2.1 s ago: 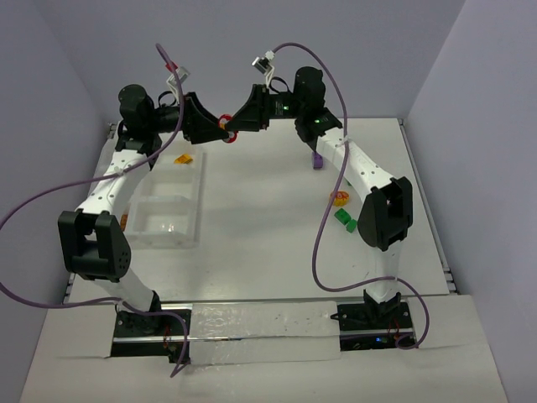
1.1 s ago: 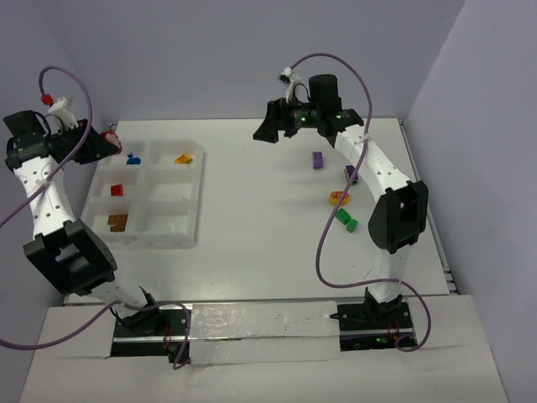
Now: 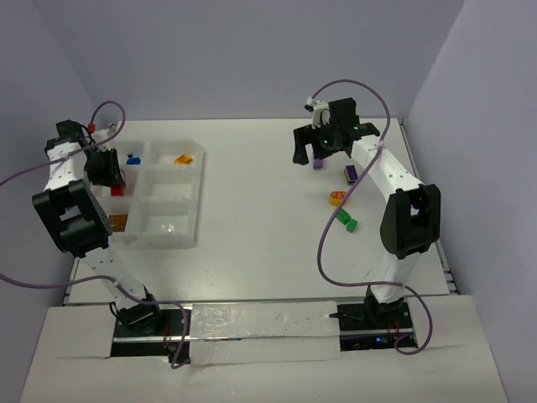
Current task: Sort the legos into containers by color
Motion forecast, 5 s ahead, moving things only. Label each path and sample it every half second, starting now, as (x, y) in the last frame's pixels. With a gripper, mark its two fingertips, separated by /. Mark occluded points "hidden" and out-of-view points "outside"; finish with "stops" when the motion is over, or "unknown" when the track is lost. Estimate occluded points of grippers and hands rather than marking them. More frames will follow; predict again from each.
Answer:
red flower lego: (117, 179) (126, 185) (125, 188) (125, 188) (125, 188) (125, 188) hidden hidden (125, 188) stops
rounded purple lego with blue print: (317, 160) (317, 160) (317, 160) (315, 160) (293, 152) (247, 126) (241, 136) (241, 139) (186, 156) (152, 180) (155, 185)
robot's left gripper: (115, 185)/(123, 184) (116, 185)/(129, 184) (121, 171)/(136, 170) (134, 153)/(149, 154) (185, 142)/(196, 144) (226, 130)/(229, 130) (235, 130)/(237, 130) (237, 136)/(237, 136) (175, 157)/(182, 157) (145, 176)/(154, 176) (144, 182)/(153, 182)
robot's right gripper: (294, 160)/(316, 152) (308, 156)/(331, 150) (312, 156)/(335, 152) (313, 161)/(323, 160) (288, 149)/(294, 150) (245, 131)/(244, 131) (242, 138)/(241, 138) (241, 140)/(241, 140) (275, 145)/(294, 140) (335, 151)/(360, 149) (341, 171)/(363, 168)

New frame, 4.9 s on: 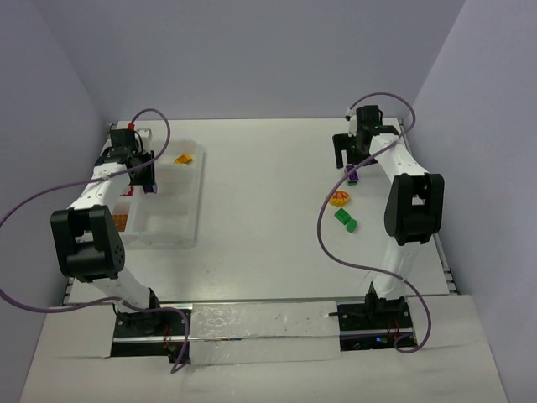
rounded purple lego with blue print: (150, 186) (173, 185) stops
purple lego with orange pattern: (351, 173) (355, 173) (357, 173) (357, 173) (356, 172) (356, 172) (354, 171) (308, 151) (257, 144) (243, 143) (242, 143)
flat green lego plate: (352, 177) (354, 176) (356, 176) (356, 176) (355, 176) (355, 175) (353, 175) (304, 154) (252, 147) (237, 148) (235, 149)
robot's left gripper: (144, 182)/(153, 182) (140, 179)/(155, 179) (144, 171)/(159, 172) (148, 171)/(163, 172) (149, 171)/(164, 172) (150, 170)/(165, 171) (158, 171)/(174, 172) (189, 158)/(201, 161) (217, 155)/(222, 157) (230, 150)/(233, 153) (235, 145)/(237, 147)
robot's right gripper: (339, 167)/(363, 164) (351, 171)/(363, 170) (348, 171)/(360, 170) (345, 171)/(359, 170) (346, 168)/(363, 167) (349, 173)/(361, 171) (350, 173)/(358, 172) (310, 153)/(316, 154) (251, 145)/(253, 145) (242, 146)/(242, 145) (240, 146)/(240, 145)

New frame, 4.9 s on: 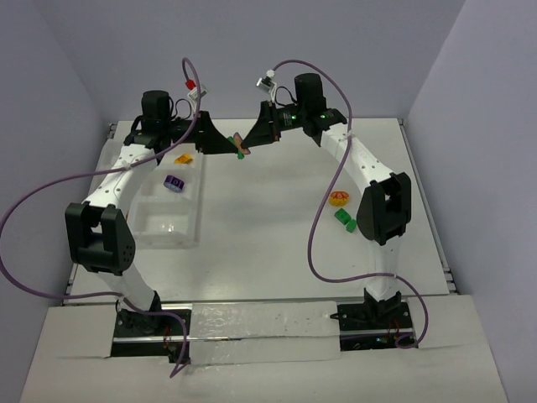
purple lego with orange pattern: (242, 143) (243, 142) (251, 146) (255, 155) (253, 162) (241, 165) (226, 164) (221, 164) (181, 164) (150, 178) (142, 187)
flat green lego plate: (236, 148) (233, 155) (204, 181) (168, 212) (156, 224) stops
robot's left gripper: (234, 146)/(237, 148) (236, 146)/(237, 147) (211, 173)/(213, 174) (159, 209)/(167, 213) (152, 210)/(167, 217) (179, 152)/(192, 158) (209, 162)/(218, 158) (218, 163)/(222, 161) (185, 157)/(188, 156) (142, 180)/(147, 180) (135, 188)/(146, 188)
robot's right gripper: (240, 146)/(241, 145) (240, 146)/(241, 145) (252, 145)/(253, 144) (256, 156)/(260, 153) (250, 167)/(254, 163) (242, 171)/(246, 165) (226, 167)/(230, 159) (218, 171)/(222, 161) (229, 176)/(243, 152) (295, 174)/(316, 162) (324, 196)/(342, 180)

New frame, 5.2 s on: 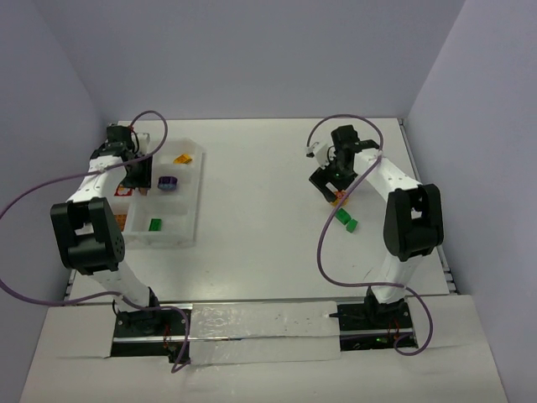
purple lego with orange pattern: (143, 188) (159, 192) stops
rounded yellow lego with orange print: (339, 198) (339, 198) (335, 191) (324, 176) (237, 168) (224, 162) (207, 159) (181, 156) (162, 154) (164, 159) (164, 159)
robot's left gripper: (136, 187)/(149, 188) (155, 174)/(170, 175) (160, 165)/(177, 167) (171, 162)/(188, 163) (199, 154)/(212, 151) (216, 159)/(226, 155) (221, 159)/(224, 157) (171, 138)/(179, 137) (157, 152)/(166, 153) (153, 154)/(167, 154) (154, 141)/(178, 142)
robot's right gripper: (329, 200)/(344, 183) (339, 206)/(350, 187) (339, 206)/(346, 191) (332, 192)/(336, 183) (243, 174)/(248, 163) (226, 166)/(233, 155) (222, 169)/(232, 154) (283, 169)/(303, 155) (325, 200)/(347, 188) (338, 217)/(357, 203) (339, 220)/(350, 211)

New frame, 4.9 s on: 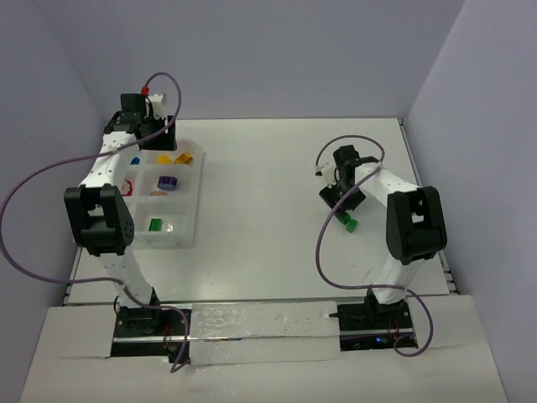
larger green lego brick: (342, 216) (336, 215) (278, 165) (242, 146) (234, 153) (230, 155) hidden hidden (167, 193) (156, 207) (146, 219)
robot's left gripper: (157, 146)/(176, 147) (152, 138)/(176, 138) (155, 146)/(175, 150) (199, 158)/(215, 164) (206, 151)/(220, 150) (214, 159)/(226, 158) (219, 159)/(228, 158) (228, 161)/(232, 161) (190, 170)/(194, 170) (155, 211)/(160, 212) (145, 215)/(154, 216)
robot's right gripper: (339, 219)/(351, 209) (338, 223)/(345, 217) (282, 157)/(289, 152) (232, 147)/(237, 147) (234, 164)/(240, 158) (227, 165)/(232, 157) (225, 168)/(230, 159) (226, 171)/(231, 161) (238, 179)/(254, 156) (311, 209)/(332, 193) (340, 230)/(362, 219)

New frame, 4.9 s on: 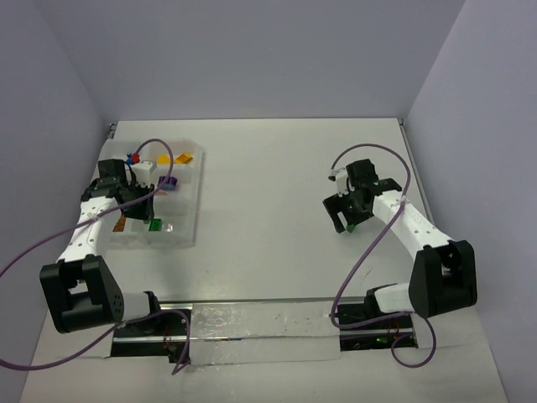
small green lego brick: (352, 225) (352, 225) (352, 225) hidden (274, 160) (223, 161) (214, 163) (205, 165) (182, 177) (156, 198) (162, 211)
robot's left gripper: (147, 214)/(153, 215) (144, 216)/(161, 218) (151, 207)/(169, 210) (157, 199)/(174, 201) (182, 179)/(192, 175) (202, 171)/(202, 159) (210, 167)/(208, 156) (215, 164)/(214, 159) (180, 159)/(181, 156) (149, 205)/(154, 204) (149, 207)/(167, 207)
robot's right gripper: (337, 230)/(359, 218) (345, 233)/(364, 219) (347, 235)/(363, 219) (350, 232)/(355, 225) (305, 177)/(311, 170) (223, 167)/(227, 158) (210, 172)/(213, 162) (202, 168)/(205, 158) (212, 182)/(224, 156) (268, 171)/(287, 154) (289, 175)/(310, 161)

